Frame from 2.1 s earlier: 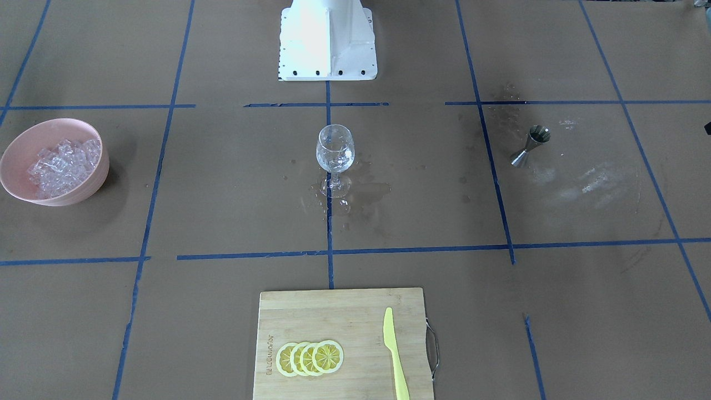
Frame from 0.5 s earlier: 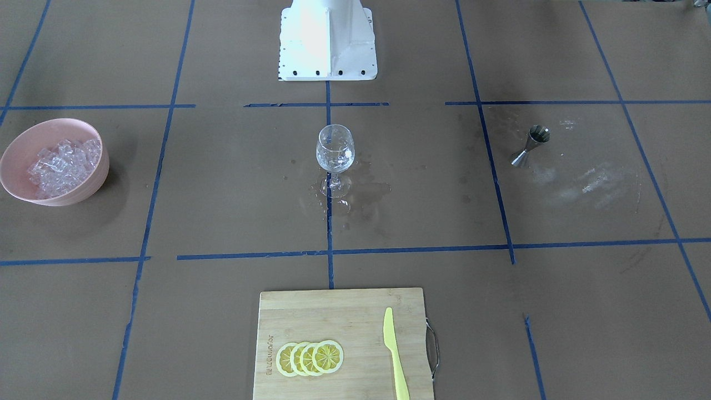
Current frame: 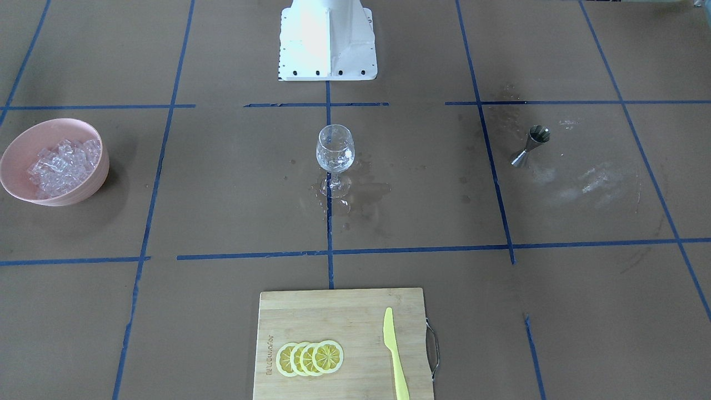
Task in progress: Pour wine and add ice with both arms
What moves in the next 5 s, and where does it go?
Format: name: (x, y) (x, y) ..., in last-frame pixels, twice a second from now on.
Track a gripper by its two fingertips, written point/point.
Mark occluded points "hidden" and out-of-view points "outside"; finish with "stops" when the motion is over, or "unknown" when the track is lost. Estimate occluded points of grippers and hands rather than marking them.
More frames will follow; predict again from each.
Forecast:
robot's left gripper: outside outside outside/(665, 127) (639, 137)/(599, 129) (612, 140)/(572, 133) (582, 135)/(542, 129) (566, 128)/(526, 123) (549, 123)/(512, 119) (550, 126)/(515, 125) (553, 133)/(518, 133) (554, 140)/(519, 141)

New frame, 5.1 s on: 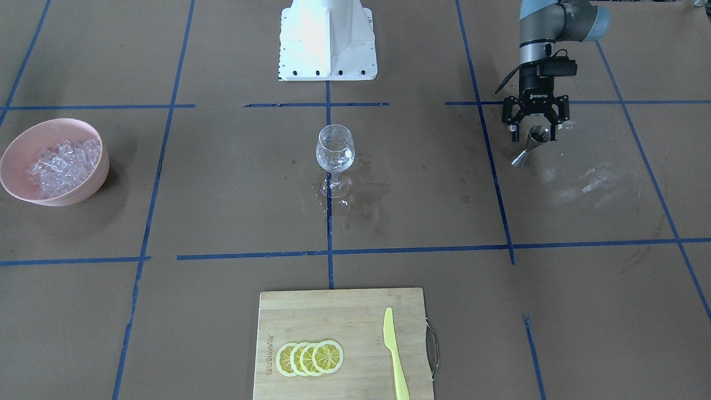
steel jigger: (531, 144) (531, 144) (531, 144) (531, 144) (531, 144) (531, 144) (530, 143) (524, 137) (515, 131) (456, 126) (413, 123)
robot's left gripper: (553, 141)/(517, 142) (550, 144)/(515, 145) (543, 147)/(511, 148) (536, 151)/(513, 151) (541, 152)/(517, 153) (539, 153)/(521, 154) (533, 154)/(525, 154) (531, 150)/(523, 151) (504, 140)/(495, 139) (457, 140)/(448, 138) (412, 138)/(402, 136)

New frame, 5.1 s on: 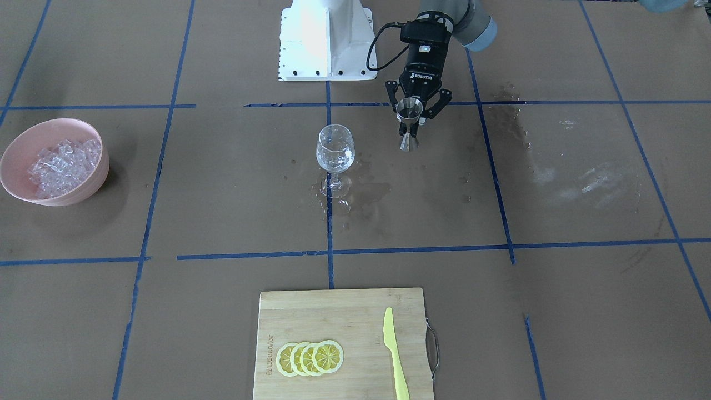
steel jigger: (408, 122) (386, 124) (373, 126) (366, 129) (363, 132) (365, 135) (368, 138) (370, 140) stops
robot's left gripper: (409, 138)/(400, 137) (387, 137)/(377, 136) (371, 145)/(363, 143) (364, 145)/(357, 143) (369, 147)/(363, 145) (368, 148)/(364, 147) (368, 148)/(366, 148) (370, 150)/(369, 151) stops

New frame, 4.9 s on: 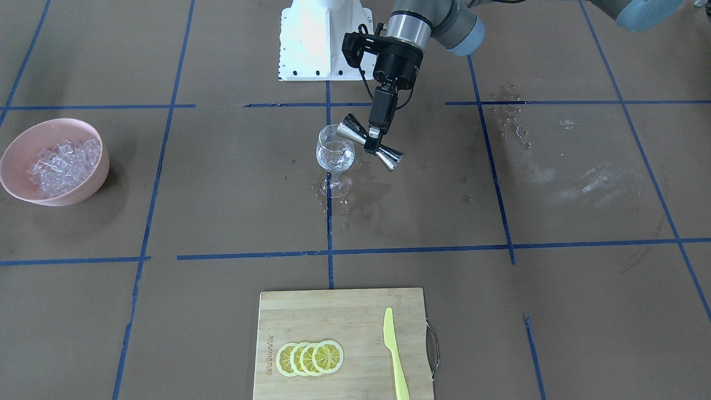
steel jigger: (371, 142) (394, 142) (419, 141) (462, 146) (506, 150) (533, 153) (530, 151) (527, 150) stops
robot's left gripper: (371, 153)/(372, 155) (379, 148)/(375, 149) (425, 156)/(416, 155) (489, 160)/(478, 158) (530, 172)/(521, 170) (527, 164)/(519, 162) (525, 161)/(517, 158) (523, 160)/(515, 157) (522, 160)/(513, 157) (534, 159)/(502, 149) (548, 140)/(514, 126)

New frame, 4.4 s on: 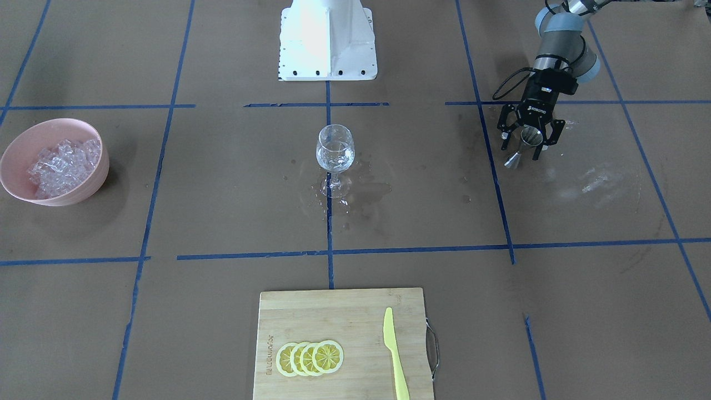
clear ice cube: (66, 170) (66, 170) (66, 170) (66, 170) (66, 170) (66, 170) (66, 170) (66, 170) (66, 170) (74, 169) (112, 167)
robot's left gripper: (532, 159)/(504, 151) (544, 145)/(510, 131) (553, 128)/(521, 112) (572, 129)/(541, 112) (593, 153)/(560, 137) (613, 205)/(572, 189) (621, 226)/(574, 209) stops
robot's right gripper: outside outside outside outside outside outside (37, 147)/outside (63, 164)/(25, 160) (75, 170)/(44, 165) (67, 172)/(57, 170) (57, 167)/(48, 165)

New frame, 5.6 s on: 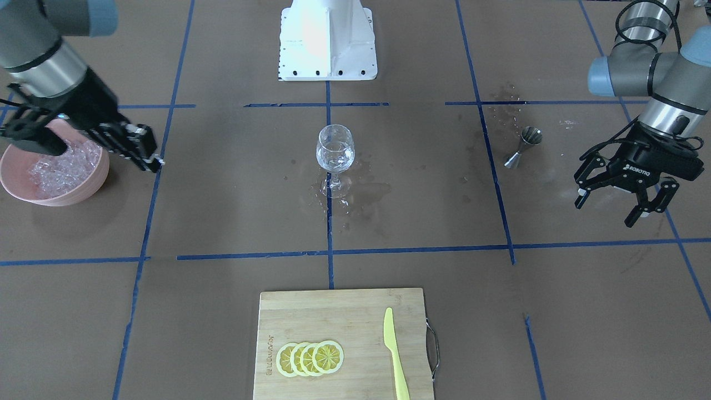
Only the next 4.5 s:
clear ice cube: (159, 163) (219, 147) (278, 130) (338, 114) (338, 126) (336, 145) (334, 154) stops
robot's left gripper: (626, 224)/(580, 207) (639, 204)/(595, 190) (641, 196)/(600, 185) (645, 191)/(604, 181) (648, 190)/(607, 180) (648, 190)/(607, 181) (652, 192)/(611, 184) (685, 197)/(637, 189) outside outside
robot's right gripper: (177, 167)/(167, 166) (292, 127)/(281, 128) (333, 122)/(322, 123) (348, 116)/(338, 117) (350, 117)/(339, 119) (347, 126)/(335, 127) (354, 128)/(320, 131) (294, 144)/(247, 149) (120, 187)/(64, 196) outside

